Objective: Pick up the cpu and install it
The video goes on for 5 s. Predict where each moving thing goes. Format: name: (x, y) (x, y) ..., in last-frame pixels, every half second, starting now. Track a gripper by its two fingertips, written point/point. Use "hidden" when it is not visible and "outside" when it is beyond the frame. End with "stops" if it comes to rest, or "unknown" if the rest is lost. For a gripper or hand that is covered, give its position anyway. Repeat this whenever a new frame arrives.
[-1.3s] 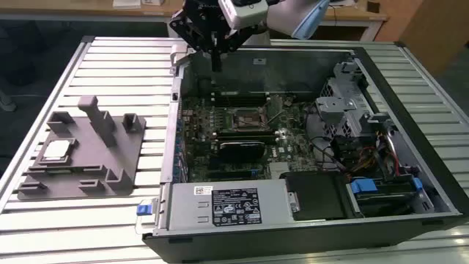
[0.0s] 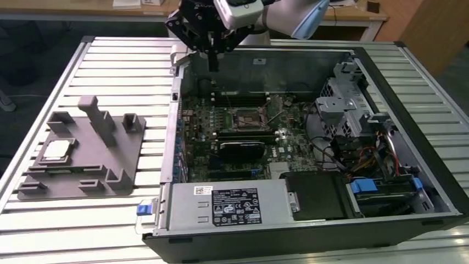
gripper: (213, 69)/(213, 69) (210, 69)/(210, 69) (207, 69)/(207, 69) (205, 69)/(205, 69) (205, 69)/(204, 69) (204, 69)/(203, 69) (203, 69)/(203, 69) (202, 69)/(202, 69) stops

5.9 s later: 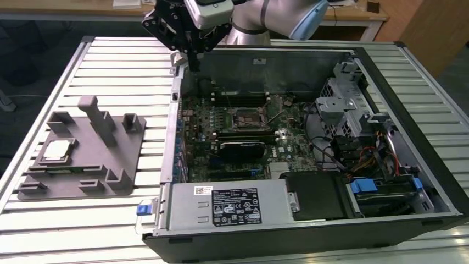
gripper: (194, 69)/(193, 69) (189, 69)/(188, 69) (184, 69)/(183, 69) (179, 69)/(179, 69) (176, 69)/(176, 69) (174, 69)/(174, 69) (173, 69)/(172, 69) (171, 69)/(171, 69) (169, 69)/(169, 69) (168, 69)/(167, 69) (165, 69)/(165, 69)

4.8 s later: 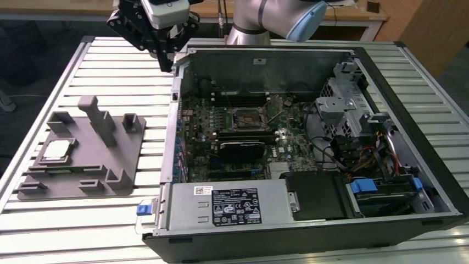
gripper: (166, 69)/(166, 69) (163, 69)/(163, 69) (160, 70)/(160, 70) (157, 70)/(157, 70) (155, 70)/(155, 70) (153, 70)/(153, 70) (151, 70)/(150, 70) (146, 70)/(146, 70) (140, 70)/(139, 70) (135, 70)/(134, 70) (130, 70)/(130, 70)

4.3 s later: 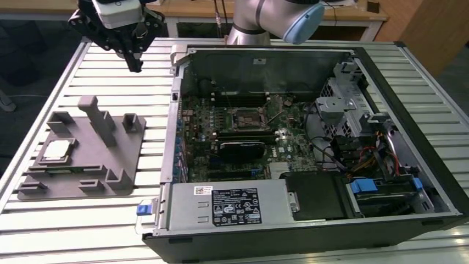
gripper: (136, 70)/(136, 70) (132, 70)/(131, 70) (128, 70)/(128, 70) (125, 70)/(124, 70) (122, 70)/(121, 70) (119, 70)/(118, 70) (115, 70)/(115, 70) (113, 70)/(113, 70) (111, 70)/(110, 70) (106, 70)/(106, 70) (99, 70)/(99, 70)

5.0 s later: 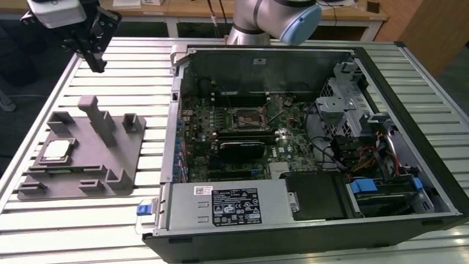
gripper: (99, 70)/(99, 70) (92, 70)/(92, 70) (84, 70)/(84, 70) (80, 71)/(79, 71) (76, 73)/(76, 73) (71, 75)/(71, 75) (67, 79)/(66, 79) (63, 84)/(62, 84) (59, 90)/(58, 90) (55, 94)/(55, 94) (53, 97)/(52, 97)

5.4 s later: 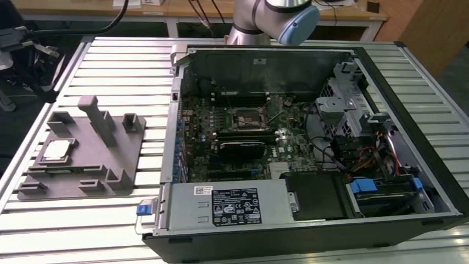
gripper: (51, 100)/(50, 100) (49, 103)/(48, 103) (47, 105)/(46, 105) (45, 107)/(45, 107) (45, 108)/(45, 108) (46, 109)/(46, 109) stops

